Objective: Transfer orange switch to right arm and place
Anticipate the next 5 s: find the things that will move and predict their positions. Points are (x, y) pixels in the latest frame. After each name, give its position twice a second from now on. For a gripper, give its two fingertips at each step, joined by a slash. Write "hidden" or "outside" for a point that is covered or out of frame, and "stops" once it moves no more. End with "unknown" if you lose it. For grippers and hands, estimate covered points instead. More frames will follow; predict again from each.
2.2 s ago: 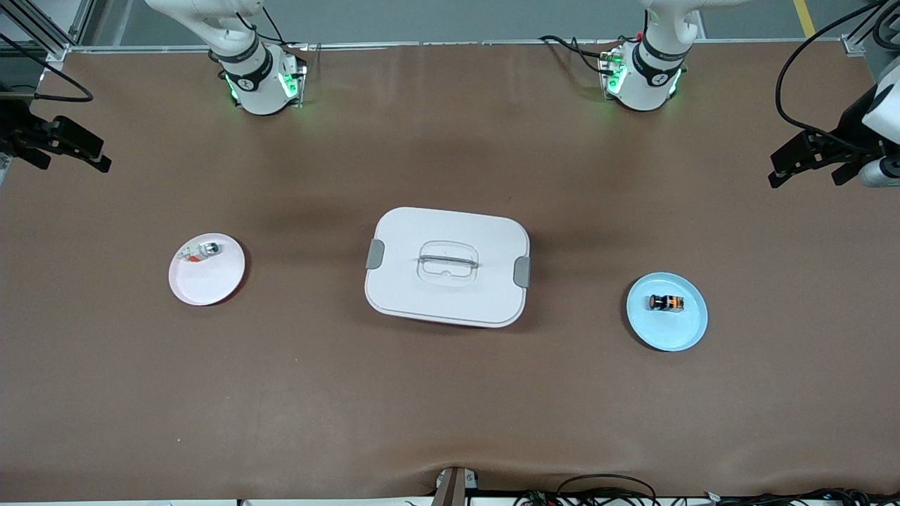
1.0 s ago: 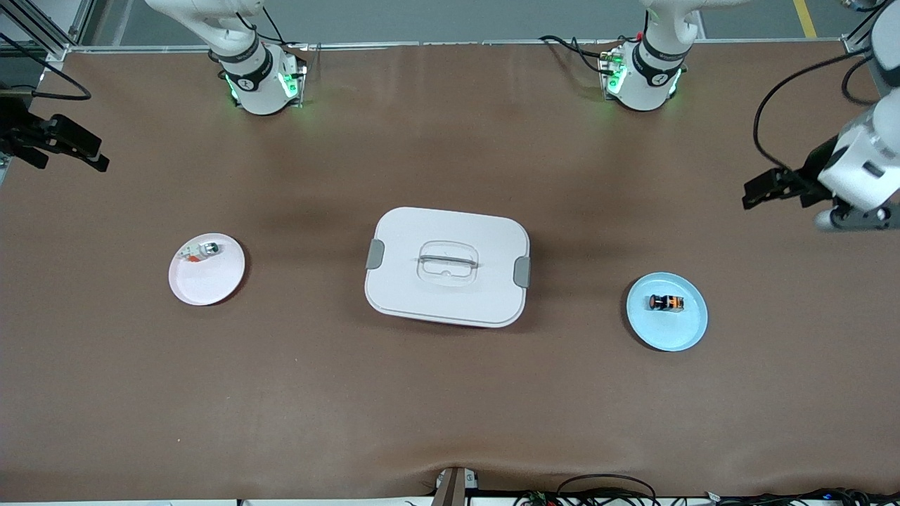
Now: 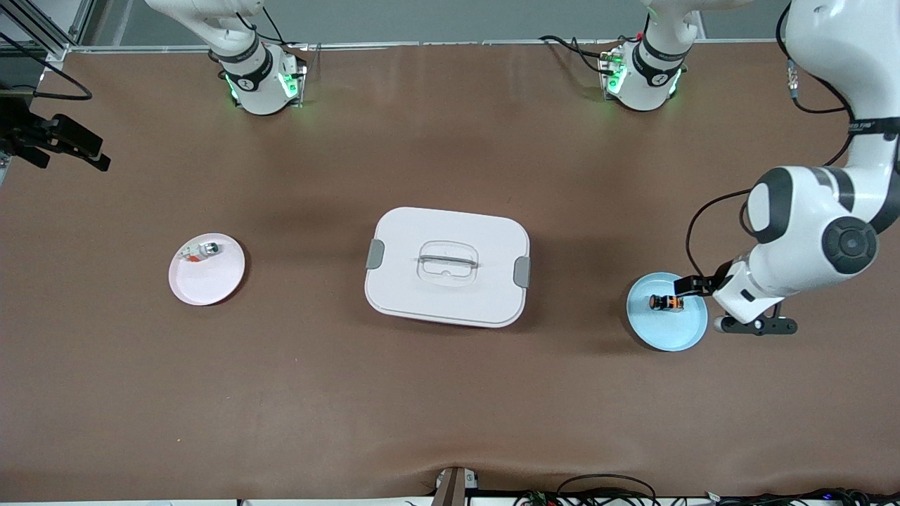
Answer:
orange and black switch: (667, 302) (667, 302) (667, 302) hidden hidden hidden (685, 281) (684, 261) (651, 244) (599, 226) (543, 212)
robot's left gripper: (680, 293)/(722, 294) (661, 303)/(701, 306) (651, 305)/(690, 310) (648, 301)/(685, 306) (651, 302)/(680, 306) (653, 303)/(682, 307) (673, 293)/(705, 296) (680, 262)/(715, 262) (643, 249)/(676, 241) (586, 227)/(616, 211) (535, 217)/(555, 187)
robot's right gripper: (50, 163)/(106, 166) (47, 169)/(103, 171) (49, 171)/(106, 173) (56, 170)/(112, 172) (62, 166)/(117, 168) (81, 167)/(134, 168) (87, 166)/(138, 166) (79, 163)/(131, 162) (61, 156)/(117, 156) stops

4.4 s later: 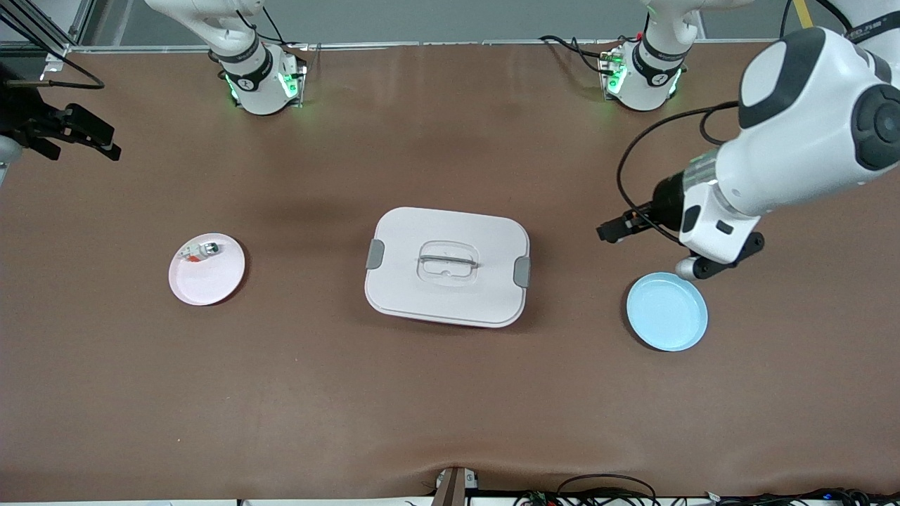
orange and black switch: (615, 231) (559, 216) (503, 201) (441, 211) (397, 215) (388, 213) stops
robot's left gripper: (602, 234)/(633, 221) (550, 216)/(575, 191) (491, 222)/(501, 188) (430, 236)/(432, 200) (387, 239)/(388, 206) stops
robot's right gripper: (61, 155)/(117, 156) (58, 151)/(114, 151) (69, 154)/(124, 154) (106, 170)/(154, 170) (110, 180)/(157, 180) (151, 186)/(192, 182) (231, 187)/(265, 182) (288, 191)/(313, 181) (332, 196)/(357, 179) (352, 200)/(374, 178) (362, 217)/(385, 197)

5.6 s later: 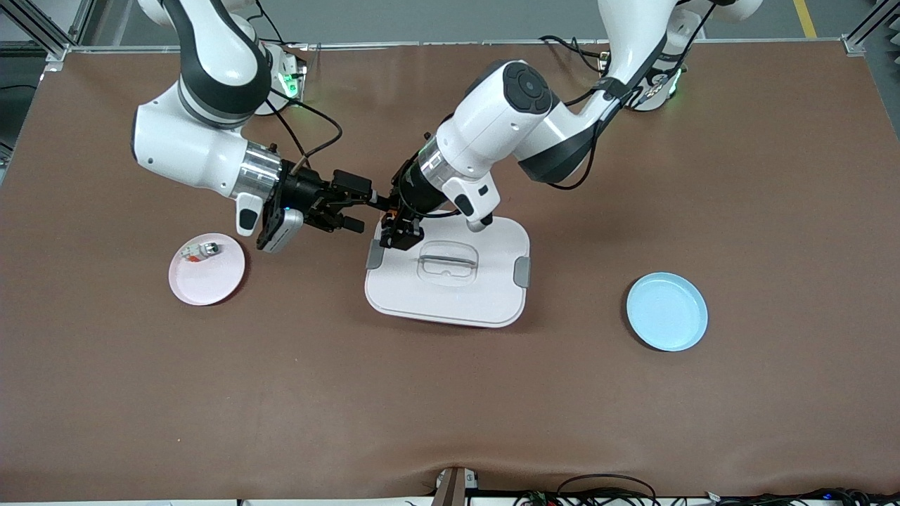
orange and black switch: (390, 216) (390, 216) (390, 216) (389, 217) (388, 218) (386, 220) (357, 239) (305, 251) (241, 255) (208, 258) (200, 265)
robot's left gripper: (385, 244)/(385, 211) (385, 243)/(385, 211) (385, 243)/(385, 210) (384, 242)/(385, 210) (383, 242)/(384, 209) (385, 246)/(386, 203) (386, 245)/(387, 201) (402, 253)/(403, 211) (432, 262)/(433, 221) (476, 261)/(487, 224) (531, 260)/(562, 240)
robot's right gripper: (365, 227)/(389, 206) (377, 225)/(401, 204) (380, 227)/(404, 205) (389, 224)/(405, 209) (394, 220)/(404, 210) (391, 221)/(402, 211) (360, 237)/(373, 223) (302, 255)/(314, 239) (234, 264)/(242, 247) (195, 265)/(202, 250) (188, 274)/(194, 259)

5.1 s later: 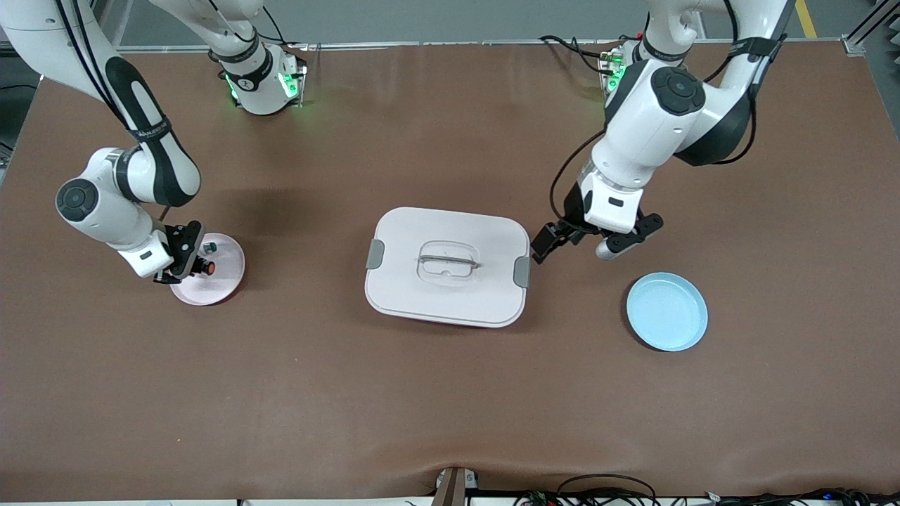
robot's left gripper: (539, 260)/(572, 243) (617, 267)/(662, 261) (712, 264)/(760, 256) (752, 247)/(805, 240) (785, 235)/(840, 229) (775, 230)/(833, 227) (780, 230)/(838, 226) (778, 230)/(836, 226) (781, 223)/(840, 219) (781, 205)/(840, 201) (776, 203)/(834, 199)
robot's right gripper: (189, 274)/(195, 260) (201, 276)/(205, 261) (204, 280)/(207, 265) (204, 281)/(208, 267) (204, 281)/(208, 266) (191, 296)/(199, 264) (182, 288)/(192, 253) (154, 278)/(170, 241) (137, 251)/(158, 216) (129, 219)/(162, 189) (131, 204)/(174, 184)

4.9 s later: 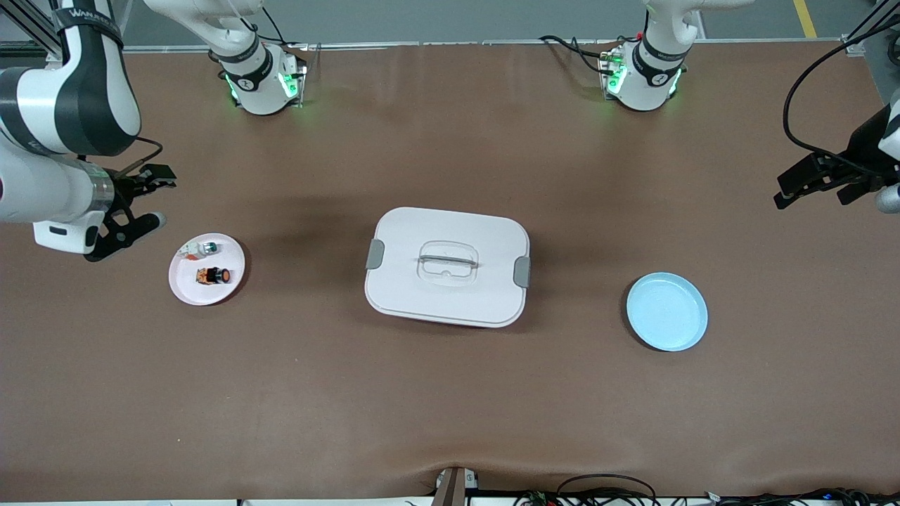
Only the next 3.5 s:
robot's right gripper: (129, 207)/(170, 183) (128, 200)/(173, 188) (92, 191)/(142, 189) (88, 178)/(139, 184) (95, 174)/(145, 185) (97, 163)/(147, 172) (86, 153)/(138, 161) (78, 146)/(132, 153)

